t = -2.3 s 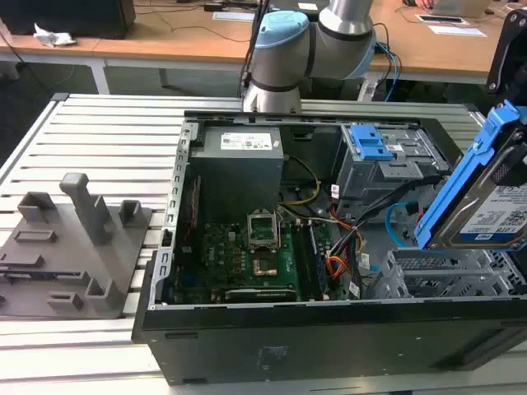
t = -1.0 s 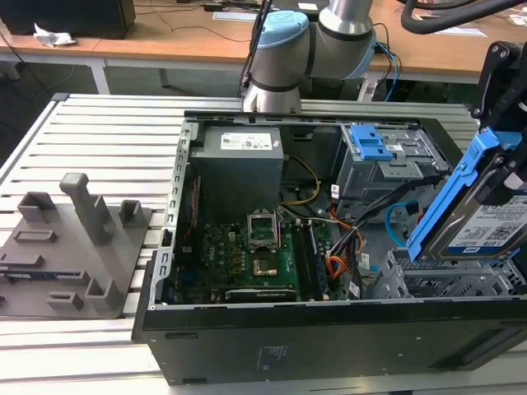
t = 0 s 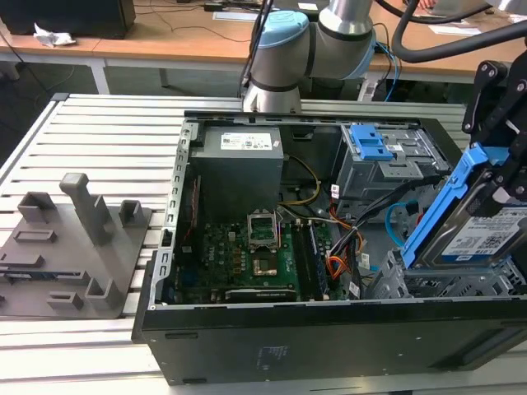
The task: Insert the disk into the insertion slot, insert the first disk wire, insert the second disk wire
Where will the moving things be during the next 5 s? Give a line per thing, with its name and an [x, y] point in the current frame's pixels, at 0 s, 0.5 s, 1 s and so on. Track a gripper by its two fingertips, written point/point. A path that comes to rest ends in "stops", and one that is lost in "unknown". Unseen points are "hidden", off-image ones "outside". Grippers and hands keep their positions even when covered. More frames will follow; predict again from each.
hard disk in blue caddy: [483, 210] [479, 207] [475, 207] [472, 211] [468, 216] [465, 220] [462, 223] [459, 227] [455, 231] [448, 242] [423, 286]
gripper: [463, 188]/[478, 210] [456, 183]/[470, 204] [456, 186]/[470, 207] [451, 191]/[465, 212] [449, 195]/[462, 216] [446, 199]/[458, 220] [444, 202]/[456, 223] [440, 207]/[452, 228] [437, 212]/[449, 232] stops

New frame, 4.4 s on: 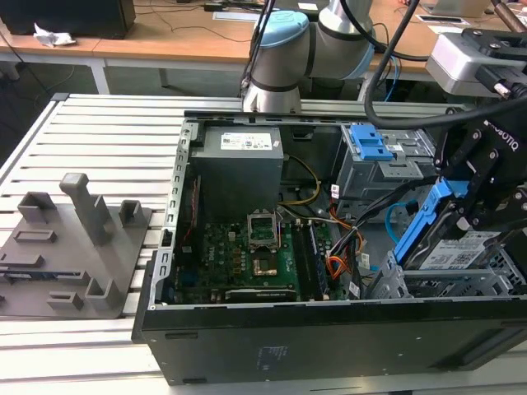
hard disk in blue caddy: [453, 234] [428, 277] [423, 286] stops
gripper: [437, 213]/[448, 233] [436, 210]/[450, 236] [436, 210]/[450, 235] [442, 222]/[442, 223] [442, 223]/[442, 223] [445, 224]/[446, 225] [440, 232]/[440, 232] [439, 239]/[439, 239] [444, 241]/[444, 241] stops

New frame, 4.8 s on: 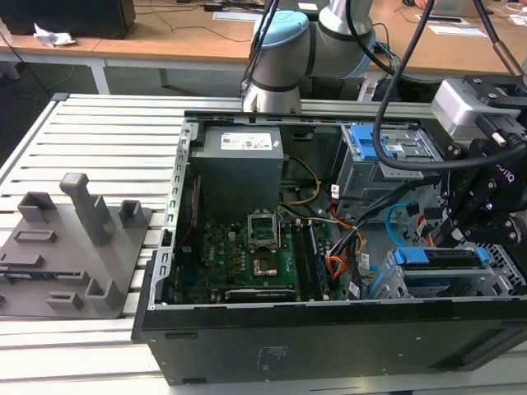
gripper: [444, 241]/[445, 241] [442, 236]/[447, 246] [441, 233]/[450, 249] [449, 223]/[458, 239] [456, 213]/[465, 229] [460, 206]/[470, 221] [451, 192]/[460, 206] [443, 179]/[451, 192] [438, 171]/[446, 183] stops

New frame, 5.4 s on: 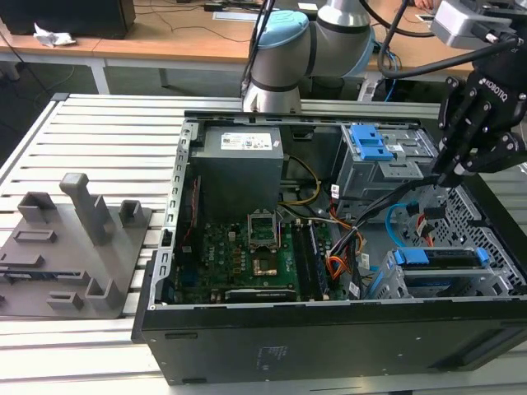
gripper: [439, 172]/[446, 184] [438, 177]/[445, 189] [435, 185]/[441, 197] [431, 193]/[437, 204] [429, 199]/[435, 210] [429, 203]/[435, 214] [432, 207]/[433, 210] [431, 206]/[434, 213] [429, 208]/[435, 219] stops

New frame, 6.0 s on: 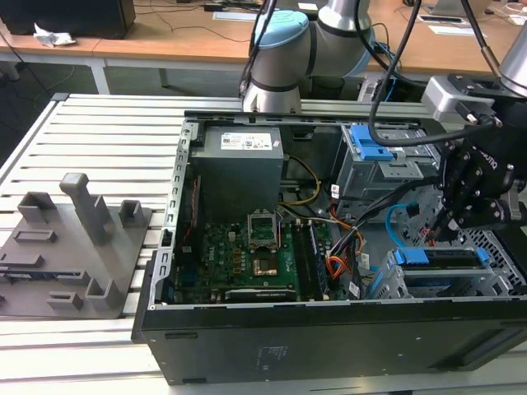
multicoloured power cable with black connector: [434, 235] [439, 242] [442, 244] stops
gripper: [442, 231]/[444, 235] [446, 239]/[449, 244] [450, 245]/[453, 250] [454, 245]/[457, 251] [451, 239]/[453, 244] [453, 240]/[455, 244] [454, 241]/[457, 246] stops

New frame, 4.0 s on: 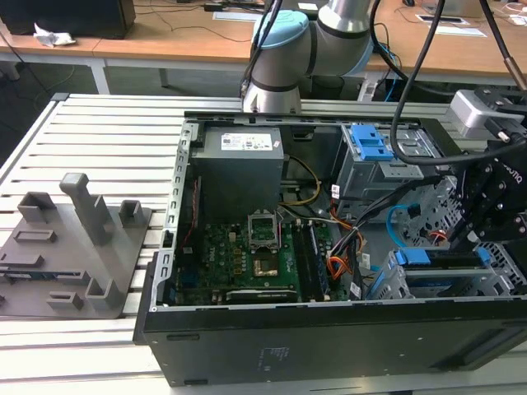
gripper: [458, 240]/[461, 245] [457, 239]/[460, 244] [458, 241]/[461, 246] [458, 242]/[461, 247] [458, 241]/[461, 246] [457, 245]/[459, 250] [455, 242]/[460, 252] [467, 227]/[473, 238] [474, 220]/[480, 230] [477, 224]/[477, 225] [477, 224]/[477, 225]

